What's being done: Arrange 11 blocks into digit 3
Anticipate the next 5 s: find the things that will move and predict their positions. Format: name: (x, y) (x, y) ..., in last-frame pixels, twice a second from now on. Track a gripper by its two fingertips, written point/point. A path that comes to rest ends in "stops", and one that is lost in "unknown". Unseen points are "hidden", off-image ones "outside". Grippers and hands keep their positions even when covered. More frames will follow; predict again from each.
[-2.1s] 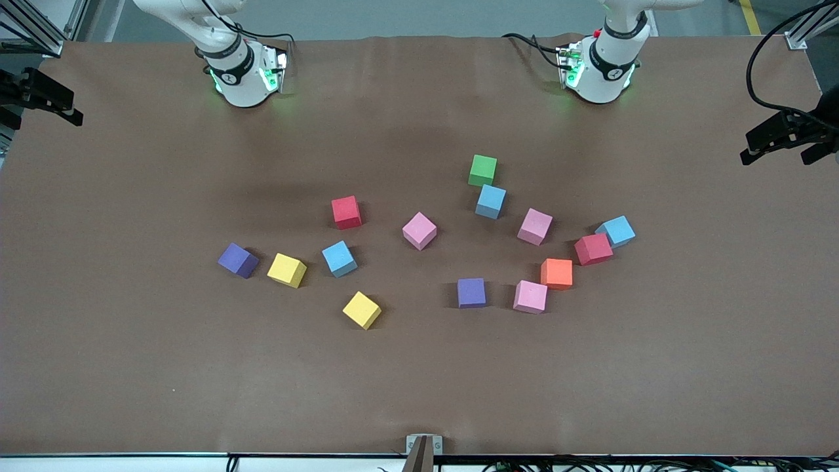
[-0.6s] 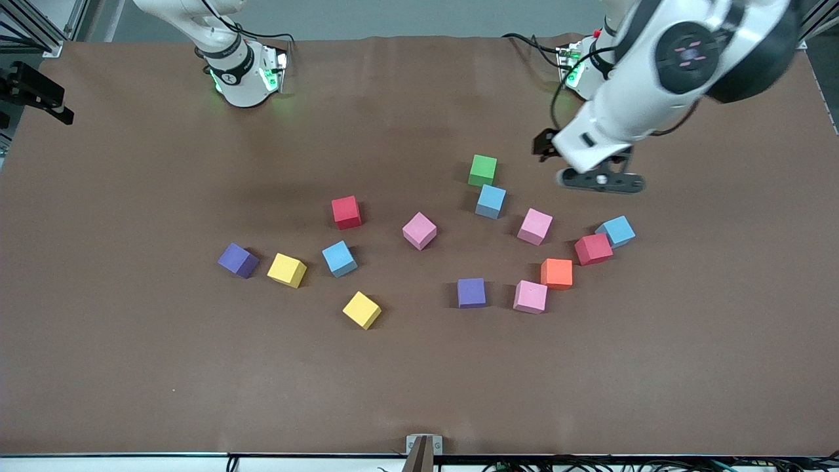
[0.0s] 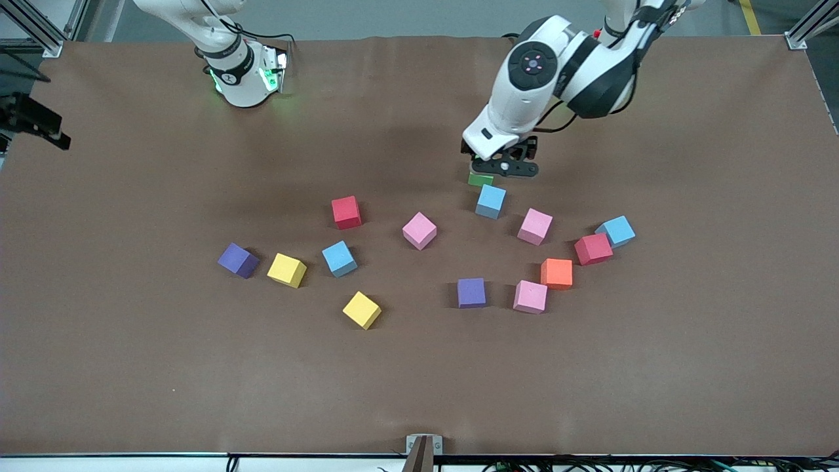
green cube: (482, 170) (482, 170) (482, 170) (482, 171) (480, 173) (455, 170) (427, 163) (419, 165) stops
robot's left gripper: (474, 159)/(512, 162) (463, 161)/(497, 164) (468, 160)/(500, 165) (466, 162)/(497, 168) (472, 169)/(492, 172) (443, 165)/(463, 167) (416, 160)/(436, 160) (408, 162)/(428, 162) (403, 164)/(434, 163) (407, 166)/(440, 167) (449, 200)/(483, 205)
robot's right gripper: (8, 147)/(67, 145) (41, 202)/(91, 202) (100, 210)/(147, 211) (203, 213)/(247, 215) (289, 213)/(327, 213) (317, 209)/(352, 206) (335, 208)/(368, 206) stops

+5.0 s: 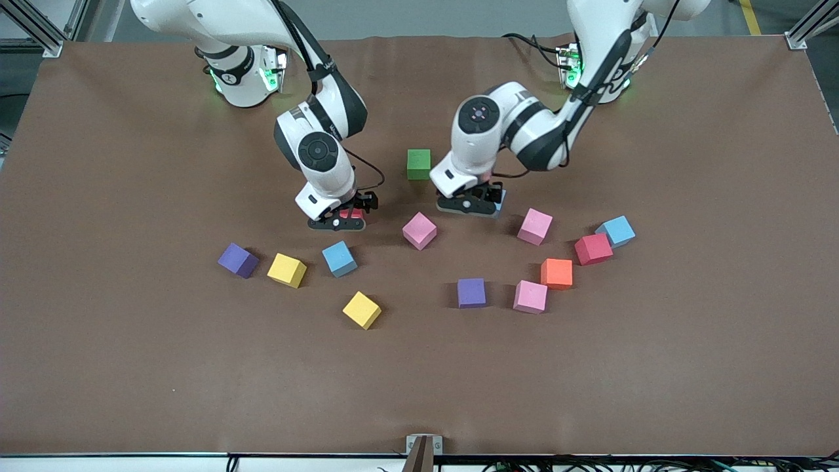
red cube: (349, 215) (350, 215) (348, 211) (347, 206) (355, 189) (369, 179) (379, 173) (384, 170) (388, 168) stops
light blue cube: (490, 202) (490, 202) (488, 202) (485, 202) (471, 192) (459, 180) (453, 173) (447, 168) stops
robot's left gripper: (450, 201)/(485, 206) (471, 206)/(505, 213) (473, 201)/(504, 209) (478, 207)/(497, 209) (463, 196)/(478, 186) (461, 187)/(466, 171) (458, 179)/(456, 163) (451, 172)/(449, 155) (446, 174)/(444, 157) (444, 179)/(442, 150) (448, 177)/(446, 148)
robot's right gripper: (333, 209)/(366, 210) (333, 213)/(363, 213) (335, 213)/(354, 219) (338, 199)/(347, 215) (351, 175)/(352, 193) (370, 167)/(367, 184) (379, 161)/(376, 178) (385, 154)/(384, 170) (387, 157)/(386, 173) stops

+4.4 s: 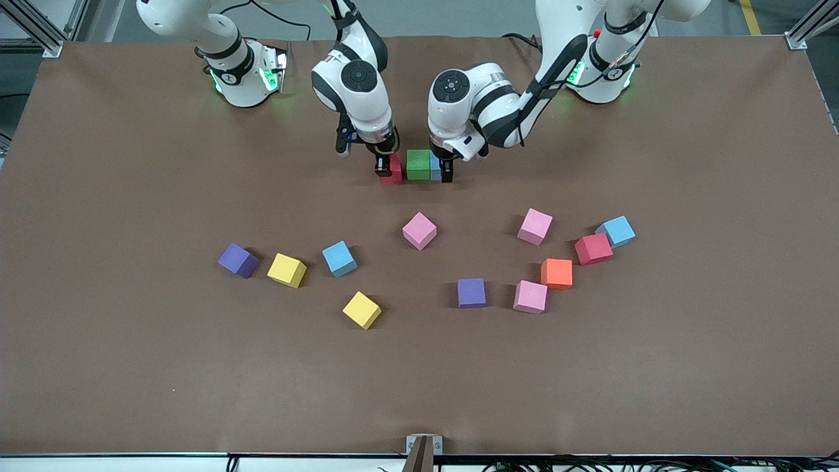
robot's left gripper: (445, 178)/(442, 151) (447, 177)/(445, 147) (459, 203)/(467, 172) (479, 224)/(504, 202) (507, 220)/(542, 211) (522, 211)/(558, 220) (527, 209)/(559, 225) (522, 214)/(553, 230) (518, 219)/(547, 235) (523, 226)/(539, 236) (526, 234)/(545, 238)
robot's right gripper: (389, 158)/(388, 174) (392, 159)/(390, 175) (392, 160)/(391, 176) (392, 159)/(391, 176) (392, 151)/(392, 179) (392, 144)/(393, 173) (380, 138)/(391, 168) (372, 177)/(389, 207) (404, 209)/(426, 236) (410, 218)/(436, 241) (406, 217)/(431, 238)

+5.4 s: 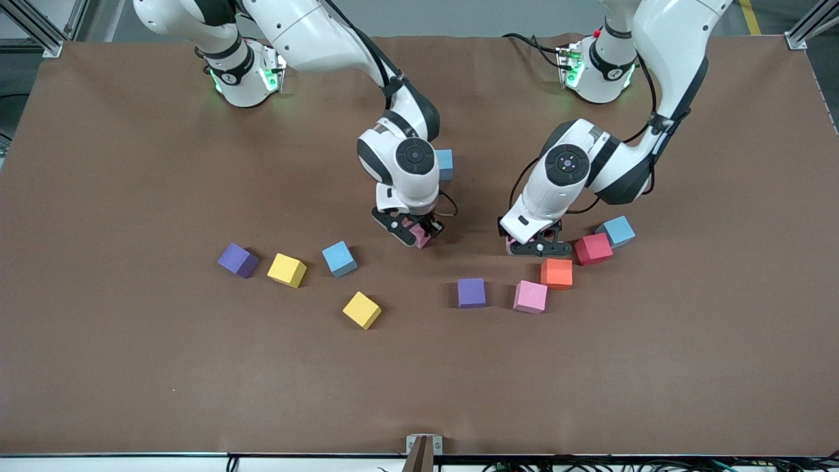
pink cube: (418, 229) (407, 218) (396, 207) (392, 197) (393, 193) stops
robot's right gripper: (413, 221)/(428, 233) (402, 222)/(419, 226) (382, 203)/(400, 202) (382, 191)/(400, 190) (383, 188)/(401, 186) stops

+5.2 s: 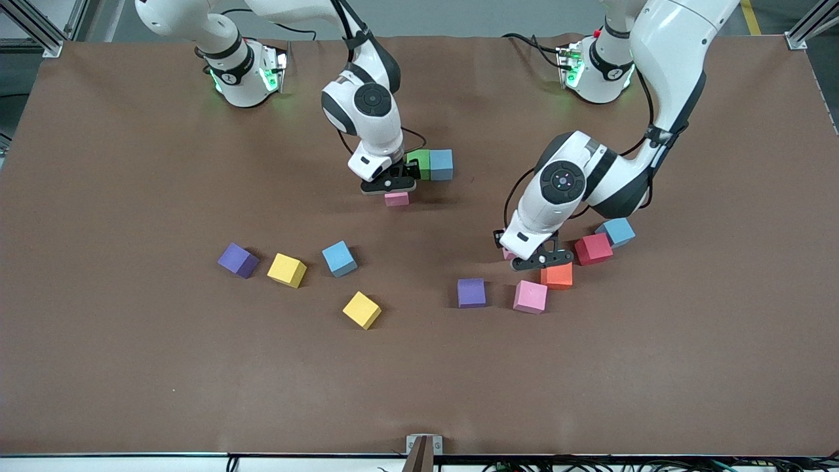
robot's right gripper: (380, 187)/(408, 184) (375, 186)/(408, 183) (371, 187)/(404, 185) (370, 186)/(402, 184) (372, 182)/(405, 181) (360, 193)/(395, 196) (298, 227)/(330, 243) (311, 224)/(327, 254) (327, 237)/(340, 268) stops

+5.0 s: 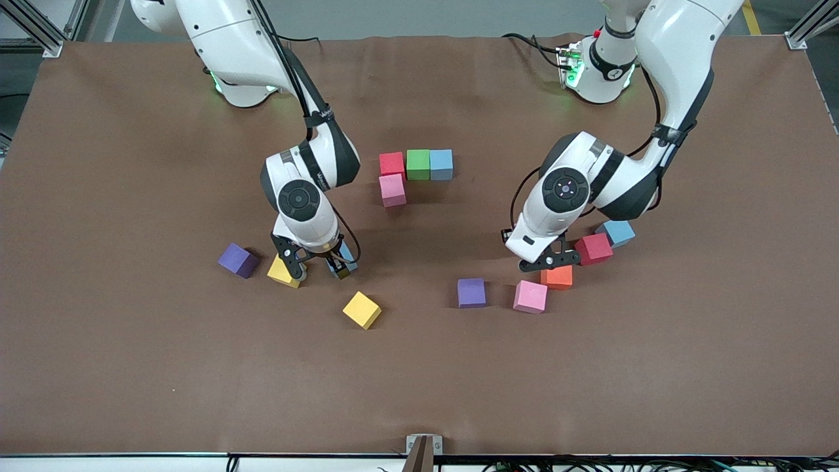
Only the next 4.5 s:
pink cube: hidden hidden hidden hidden hidden hidden (507, 236) (503, 233) (498, 231) (490, 230)
light blue cube: (341, 260) (341, 260) (362, 249) (382, 233) hidden hidden hidden hidden hidden hidden
robot's left gripper: (516, 243)/(536, 240) (516, 244)/(536, 240) (517, 242)/(537, 238) (517, 242)/(538, 238) (516, 241)/(537, 237) (514, 241)/(535, 237) (505, 238)/(525, 232) (497, 236)/(515, 227) (498, 238)/(512, 224) (496, 238)/(502, 219)
robot's right gripper: (325, 242)/(341, 270) (330, 249)/(341, 270) (346, 247)/(362, 259) (373, 233)/(393, 234) (380, 223)/(400, 221) (381, 218)/(401, 216) (382, 216)/(402, 215) (384, 214)/(404, 213) stops

